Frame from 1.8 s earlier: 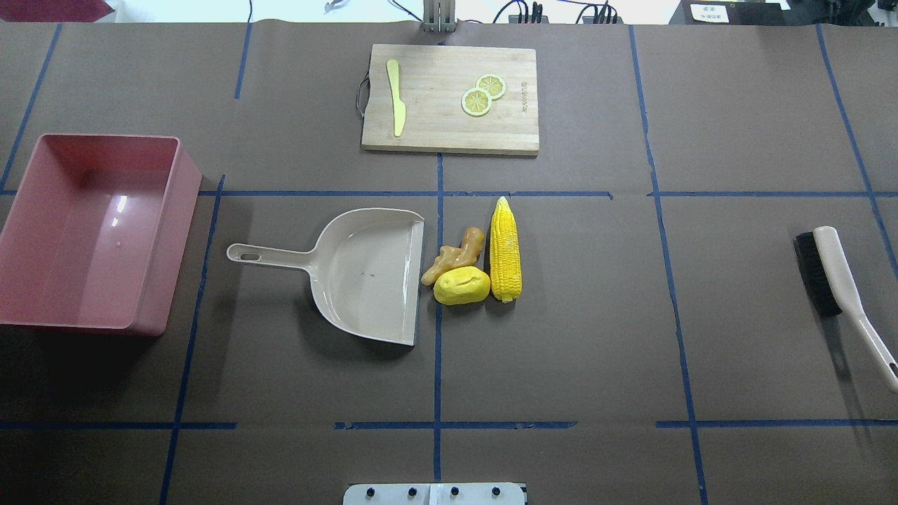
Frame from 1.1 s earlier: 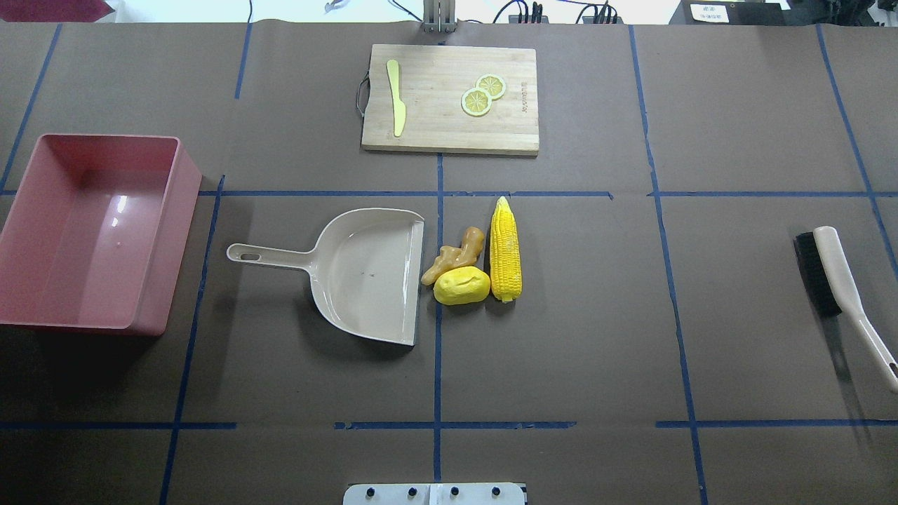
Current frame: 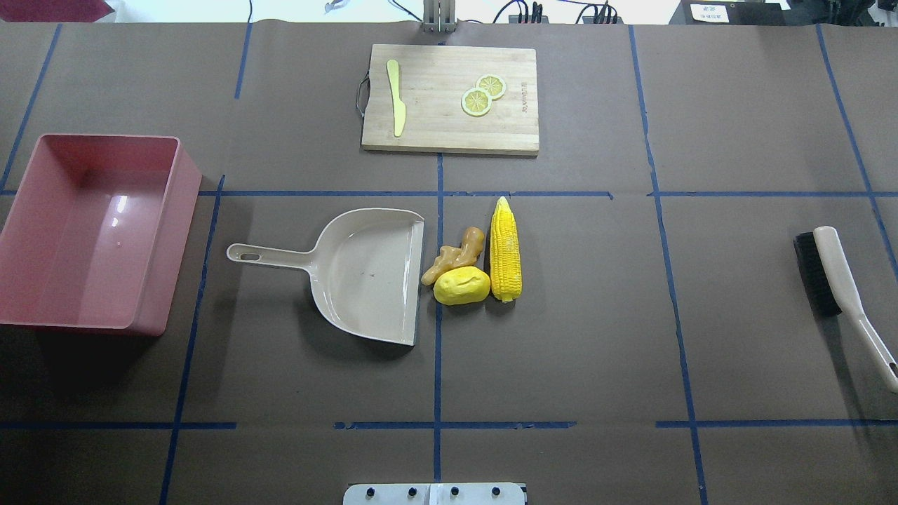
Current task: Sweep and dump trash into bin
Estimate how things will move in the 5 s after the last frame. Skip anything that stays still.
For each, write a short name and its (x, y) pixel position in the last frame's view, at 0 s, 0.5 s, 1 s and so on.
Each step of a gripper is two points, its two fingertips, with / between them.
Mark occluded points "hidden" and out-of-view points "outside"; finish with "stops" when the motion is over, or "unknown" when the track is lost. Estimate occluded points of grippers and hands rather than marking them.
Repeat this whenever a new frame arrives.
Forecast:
white brush with black bristles: (840, 292) (840, 292) (840, 292) (840, 292) (835, 287) (822, 272) (791, 247) (774, 233) stops
robot's left gripper: outside outside outside outside outside outside outside (7, 119)/(27, 163) (139, 132)/(144, 183) (245, 195)/(244, 248) (278, 228)/(272, 282)
robot's right gripper: outside (881, 285)/outside (847, 321)/outside (845, 338)/(879, 335) (849, 334)/(864, 333) (836, 320)/(850, 318) (797, 290)/(811, 288) (779, 276)/(793, 274) stops

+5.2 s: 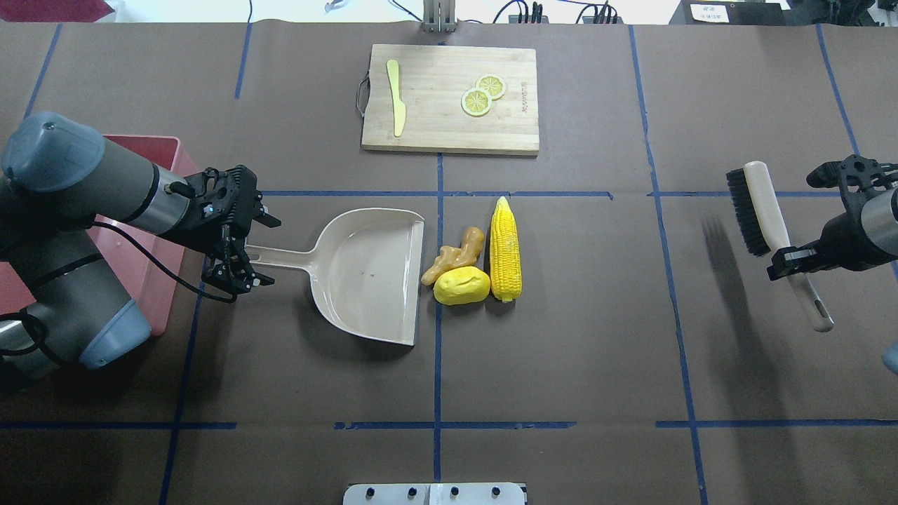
beige dustpan: (356, 272) (356, 272) (356, 272) (357, 271) (358, 265) (351, 244) (344, 238) (348, 249) (358, 255) (366, 261) (368, 264)
white brush with black bristles: (770, 231) (771, 231) (772, 232) (773, 233) (773, 233) (773, 233) (773, 233) (759, 237) (719, 248) (670, 259) (603, 285)
robot's left gripper: (280, 232)/(273, 284) (287, 246)/(279, 296) (297, 257)/(289, 306) (304, 260)/(297, 305) (307, 270)/(304, 291) (303, 240)/(301, 258) (290, 240)/(289, 257) (298, 248)/(297, 265) (311, 252)/(310, 269) (319, 262)/(317, 279) (319, 263)/(318, 280)
robot's right gripper: (777, 275)/(791, 273) (777, 275)/(791, 273) (779, 276)/(793, 274) (779, 276)/(793, 275) (780, 277)/(794, 275) (780, 277)/(794, 275) (779, 277)/(793, 276) (779, 277)/(793, 276) (744, 286)/(758, 285) (671, 300)/(685, 301) (597, 329)/(612, 330)

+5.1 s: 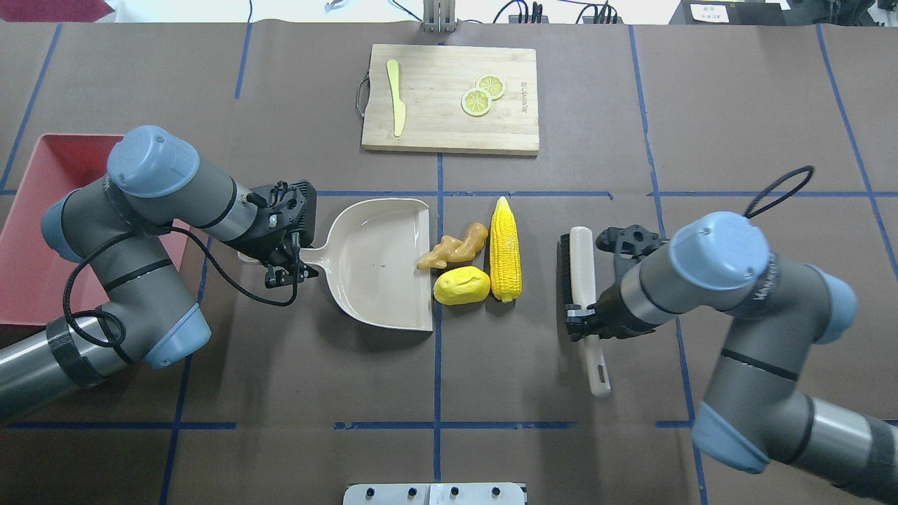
white brush with black bristles: (581, 296) (535, 297) (504, 295) (480, 296) (462, 297) (444, 298) (429, 300) (420, 306) (423, 311) (430, 311) (438, 311)
yellow corn cob: (505, 251) (501, 251) (479, 248) (455, 250) (436, 249) (418, 247) (405, 245) (396, 241) (395, 240) (398, 241) (403, 242)
brown ginger root: (455, 248) (453, 248) (444, 247) (420, 243) (402, 242) (385, 240) (372, 241) (364, 244) stops
yellow lemon-shaped potato: (462, 286) (458, 286) (438, 288) (410, 297) (396, 300) (384, 303) (374, 304) stops
robot's right gripper: (579, 338)/(593, 339) (531, 340)/(545, 341) (499, 338)/(514, 338) (476, 339)/(491, 339) (458, 342)/(472, 342) (439, 344)/(454, 343) (426, 342)/(441, 341) (414, 351)/(429, 349) (418, 355)/(433, 353) (428, 356)/(443, 354) (437, 355)/(452, 354)

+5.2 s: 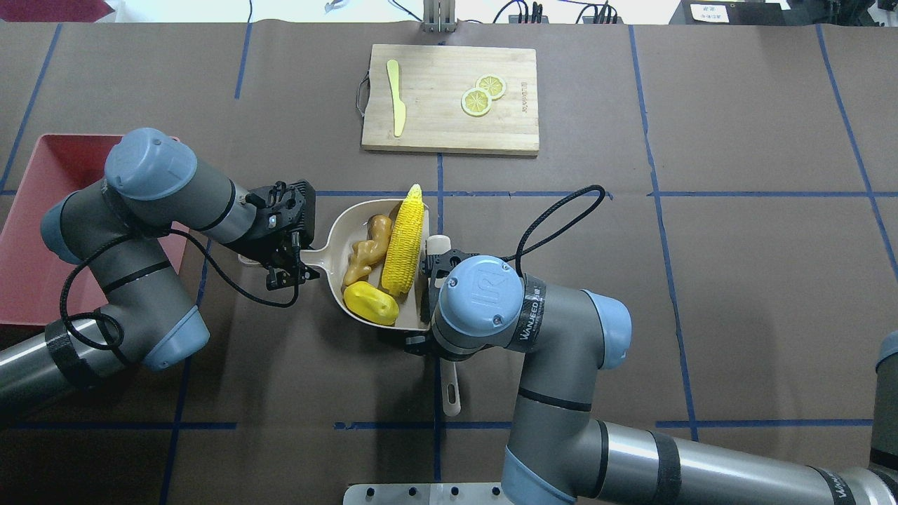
beige dustpan: (368, 264) (368, 264) (368, 264) (365, 264) (353, 255) (318, 208) (235, 159) (147, 126) (63, 118) (11, 99) (0, 84)
white brush with black bristles: (441, 311) (444, 310) (455, 309) (468, 307) (477, 292) (484, 289) (488, 289) stops
yellow corn cob: (404, 243) (409, 244) (409, 245) (406, 243) (394, 231) (355, 184) (273, 133) (182, 98) (89, 89) (21, 70) hidden
brown ginger root: (369, 250) (370, 250) (370, 250) (367, 249) (353, 239) (315, 194) (231, 150) (140, 122) (48, 115) (0, 104) hidden
yellow lemon-shaped potato: (370, 303) (372, 304) (371, 306) (367, 306) (355, 297) (319, 253) (242, 206) (158, 173) (73, 163) (15, 141) (0, 128)
robot's left gripper: (320, 265)/(319, 281) (322, 265)/(321, 282) (320, 266)/(319, 283) (318, 266)/(317, 283) (304, 257)/(302, 274) (264, 216)/(263, 234) (198, 170)/(198, 187) (94, 153)/(96, 170) (6, 158)/(10, 174) outside outside
robot's right gripper: (439, 355)/(454, 354) (441, 353)/(456, 352) (452, 353)/(467, 351) (468, 352)/(483, 351) (475, 337)/(490, 336) (482, 334)/(498, 333) (487, 333)/(502, 333) stops

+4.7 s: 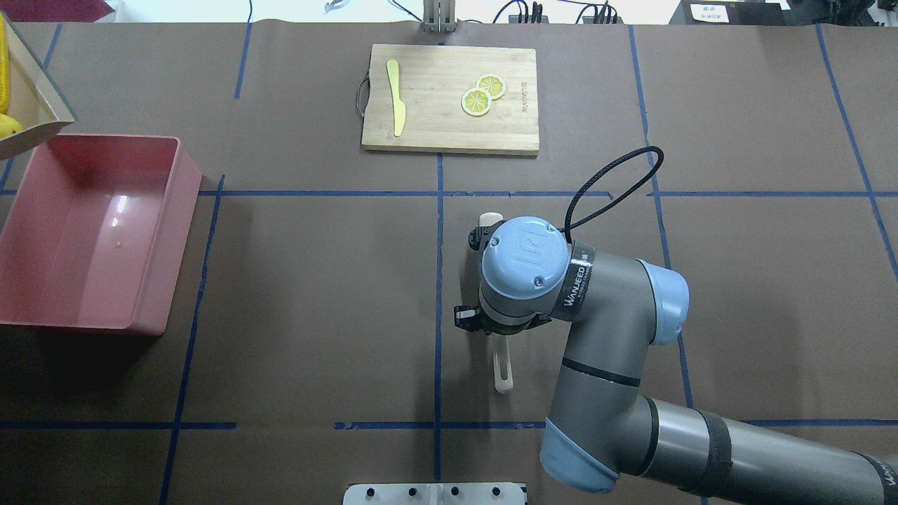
beige dustpan: (0, 87) (0, 88) (0, 115) (0, 117) (0, 121) (0, 119) (0, 102) (0, 95) (0, 91) (9, 70) (19, 47)
yellow corn cob: (0, 60) hidden (15, 93) (28, 104) (84, 178) (108, 278) (110, 288) stops
brown ginger root: hidden hidden hidden hidden (21, 144) (120, 240) stops
yellow lemon-shaped potato: (0, 129) (0, 135) (0, 174) (0, 173) (0, 176) (14, 181) (4, 167) (109, 198) (145, 180) (147, 184) (147, 191)

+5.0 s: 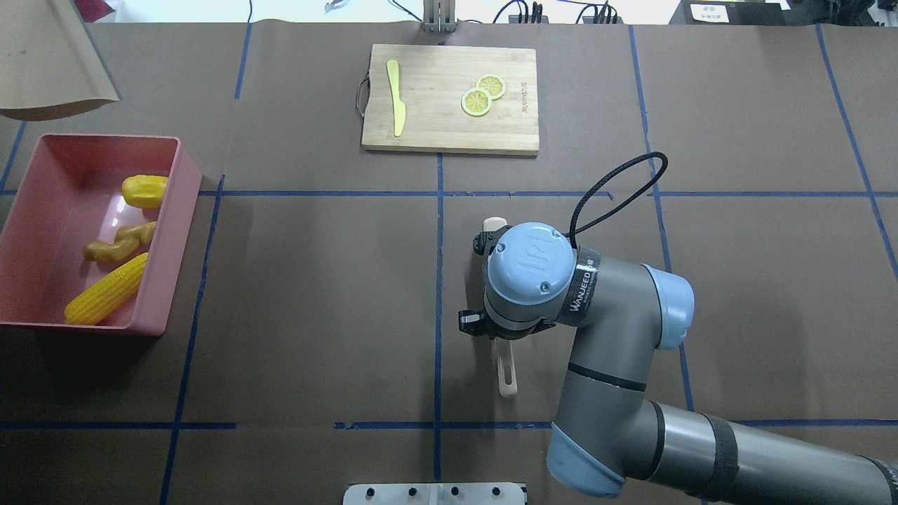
beige dustpan: (20, 46) (104, 100) (200, 177) (274, 235) (321, 258) (367, 282) stops
robot's left gripper: outside (25, 110)/(27, 128) (145, 192)/(143, 210) (245, 249)/(242, 267) (299, 272)/(296, 290) (317, 278)/(315, 296) (319, 256)/(315, 299) (313, 231)/(315, 284) (262, 191)/(275, 240) (159, 155)/(182, 200) outside/(36, 156)

